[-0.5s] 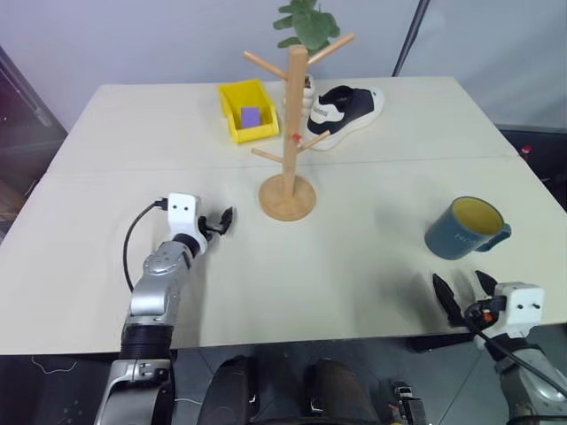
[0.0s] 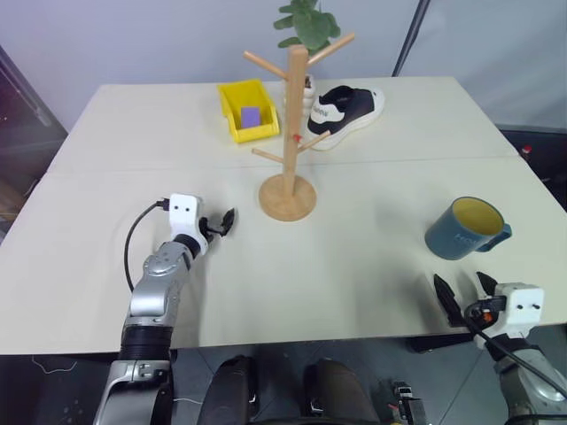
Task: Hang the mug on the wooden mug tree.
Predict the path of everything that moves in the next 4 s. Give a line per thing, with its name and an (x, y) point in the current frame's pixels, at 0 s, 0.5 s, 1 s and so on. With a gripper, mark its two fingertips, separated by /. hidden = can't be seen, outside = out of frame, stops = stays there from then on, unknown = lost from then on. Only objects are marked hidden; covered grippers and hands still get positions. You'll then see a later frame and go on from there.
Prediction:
blue mug with yellow interior: (466, 228) (466, 228) (466, 228) (431, 220) (373, 207) (319, 199) (303, 177) (287, 166) (292, 169)
left gripper: (190, 201)/(234, 208) (234, 218)/(266, 239) (277, 235)/(297, 270) (275, 229)/(295, 266) (258, 216)/(279, 250) (237, 200)/(260, 231) (222, 189)/(246, 220) (226, 190)/(251, 221) (229, 185)/(253, 216)
right gripper: (435, 274)/(477, 271) (459, 261)/(504, 260) (483, 248)/(532, 250) (451, 226)/(489, 226) (395, 194)/(415, 190) (339, 171)/(344, 164) (319, 148)/(323, 140) (301, 139)/(306, 131) (304, 146)/(315, 113)

